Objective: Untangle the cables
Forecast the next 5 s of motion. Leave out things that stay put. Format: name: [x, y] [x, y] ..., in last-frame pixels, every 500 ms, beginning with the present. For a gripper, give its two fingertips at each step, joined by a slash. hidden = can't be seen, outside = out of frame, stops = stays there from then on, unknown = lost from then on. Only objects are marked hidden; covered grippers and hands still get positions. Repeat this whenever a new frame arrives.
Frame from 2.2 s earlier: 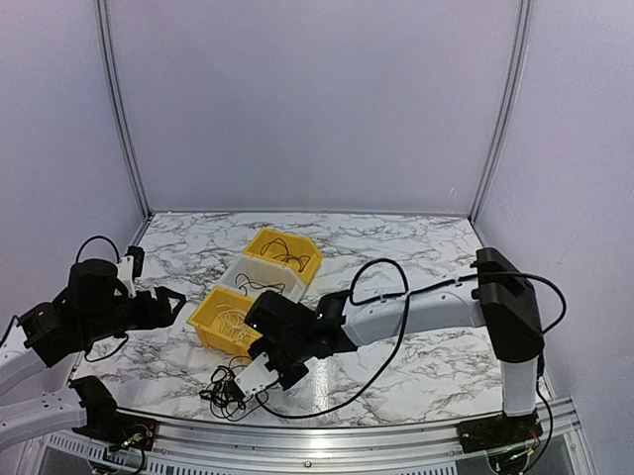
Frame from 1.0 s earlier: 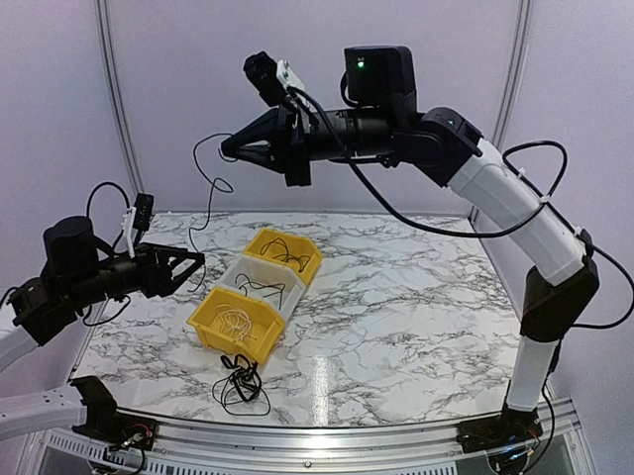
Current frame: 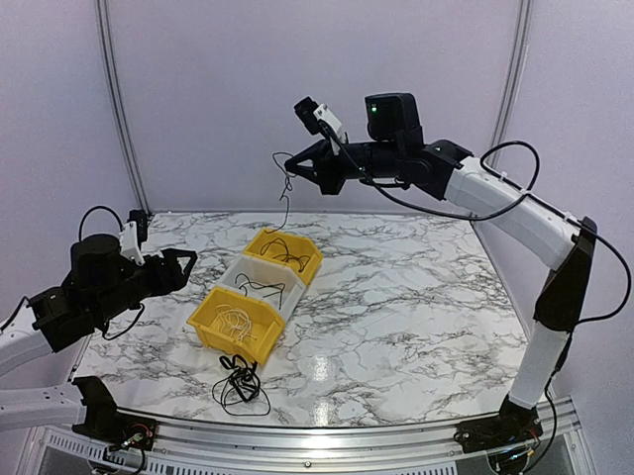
thin black cable: [282, 190] [284, 222] [278, 244] [281, 252] stops
thick flat black cable: [241, 376] [241, 376] [241, 376] [241, 376] [241, 376] [241, 376] [241, 376] [241, 376] [240, 371] [246, 322] [258, 285]
thin black cable: [241, 397] [241, 397] [241, 397] [241, 397] [241, 397] [241, 397] [241, 397] [241, 397] [240, 396] [238, 374] [242, 355]
robot's left gripper: [170, 262]/[195, 255] [167, 266]/[192, 258] [167, 268]/[193, 260] [169, 272]/[195, 263] [171, 271]/[197, 263] [187, 297]/[204, 293] [217, 349]/[235, 357] [219, 353]/[237, 364] [229, 351]/[232, 353] [211, 270]/[211, 270] [237, 236]/[237, 236]
robot's right gripper: [288, 166]/[288, 166] [287, 196]/[287, 196] [279, 233]/[279, 233] [286, 257]/[286, 257] [287, 256]/[293, 252] [299, 241]/[308, 231] [313, 254]/[321, 241] [325, 267]/[333, 253] [328, 265]/[335, 251] [310, 258]/[316, 243] [285, 219]/[287, 199]

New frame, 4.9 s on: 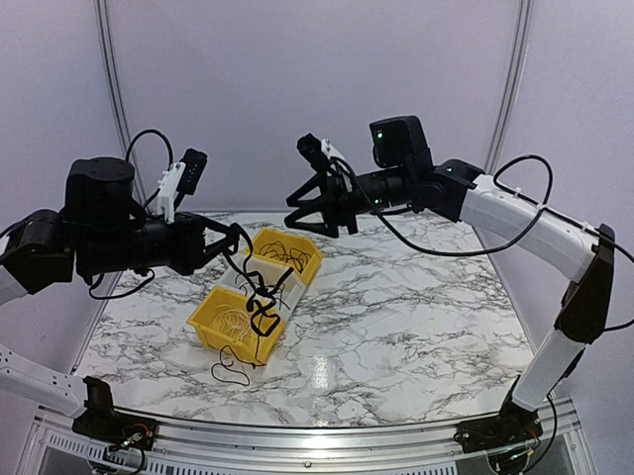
thick flat black cable: [260, 284] [254, 287] [266, 285] [269, 289] [300, 271] [344, 175] [338, 151] [380, 115] [440, 60] [406, 141] [338, 207]
thin black cable: [242, 355] [242, 356] [257, 354] [258, 356] [271, 362] [292, 347] [293, 336] [298, 324] [289, 367] [294, 353] [289, 343]
robot's left gripper: [237, 235]/[237, 235] [241, 239]/[242, 239] [257, 239]/[257, 239] [261, 246]/[268, 246] [308, 290]/[321, 294] [322, 325]/[331, 330] [320, 342]/[328, 348] [306, 366]/[306, 366] [285, 383]/[286, 384] [280, 357]/[295, 376] [273, 359]/[286, 393]
robot's right gripper: [286, 224]/[288, 205] [278, 232]/[276, 216] [269, 270]/[266, 258] [261, 259]/[261, 259] [287, 211]/[287, 211] [343, 57]/[343, 57] [342, 7]/[342, 7] outside outside [408, 32]/[408, 32] [346, 136]/[346, 136]

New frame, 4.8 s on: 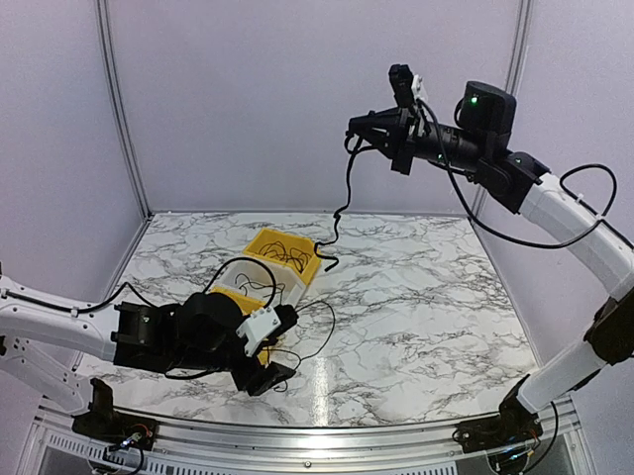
thick flat black cable: [342, 198] [328, 226] [271, 240] [254, 262] [239, 271] [213, 252] [225, 287] [243, 262] [261, 228] [264, 257] [269, 281]
thin black cable: [297, 343] [270, 343] [222, 344] [201, 339] [193, 341] [190, 342] [189, 342] [188, 343] stops
robot's left gripper: [276, 343]/[293, 374] [255, 341]/[271, 376] [212, 340]/[232, 356] [199, 337]/[219, 345] [193, 341]/[212, 347] [189, 343]/[208, 349] [189, 345]/[208, 350] [189, 347]/[207, 352] [187, 347]/[206, 351] [187, 352]/[206, 355] [187, 353]/[206, 356]
robot's right gripper: [352, 123]/[352, 123] [324, 153]/[324, 153] [261, 167]/[261, 166] [219, 185]/[219, 185] [201, 205]/[202, 205] [190, 169]/[190, 168] [210, 235]/[210, 235] [206, 197]/[206, 197] [228, 131]/[228, 131] [232, 195]/[232, 195] [253, 271]/[253, 271]

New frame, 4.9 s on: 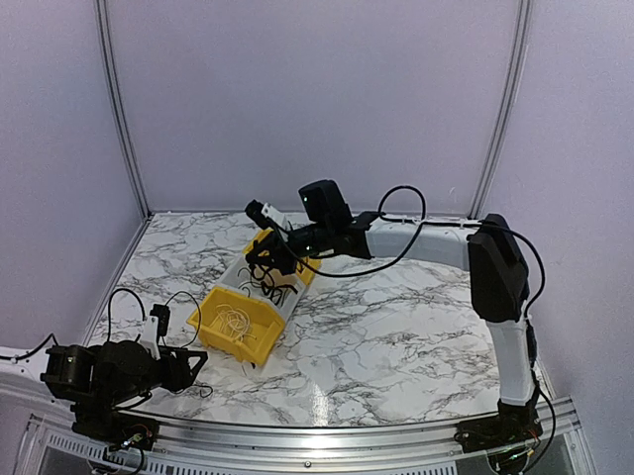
thin black cable: [186, 346] [185, 348] [187, 348] [212, 332] [252, 329] [262, 329] [271, 303] [296, 210] [288, 154] [277, 195] [267, 224]
robot's left gripper: [187, 352]/[206, 356] [187, 354]/[205, 357] [187, 353]/[206, 357] [205, 329]/[224, 339] [242, 330]/[260, 346] [254, 330]/[272, 347] [261, 324]/[284, 342] [257, 327]/[280, 340] [251, 325]/[275, 337] [194, 311]/[220, 313] [184, 312]/[210, 313]
robot's right gripper: [248, 260]/[248, 259] [261, 278]/[261, 278] [265, 295]/[271, 279] [274, 259]/[278, 238] [269, 275]/[265, 245] [286, 278]/[277, 248] [285, 278]/[285, 278] [340, 95]/[340, 95] [326, 67]/[326, 67] [291, 127]/[291, 127] [273, 162]/[273, 162]

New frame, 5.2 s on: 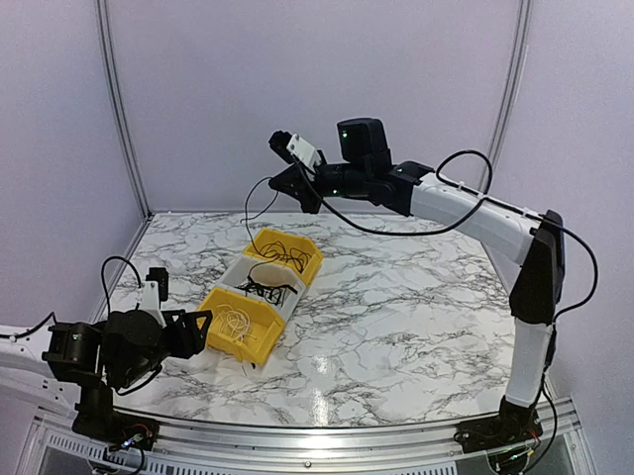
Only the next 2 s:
thin black cable: [260, 238] [262, 256] [264, 272] stops
robot's left gripper: [184, 313]/[210, 314] [186, 315]/[211, 316] [185, 316]/[210, 316] [183, 316]/[211, 317] [186, 313]/[224, 315]
robot's right gripper: [271, 184]/[272, 184] [270, 211]/[270, 211] [272, 260]/[272, 260] [276, 279]/[280, 267] [326, 266]/[335, 240]

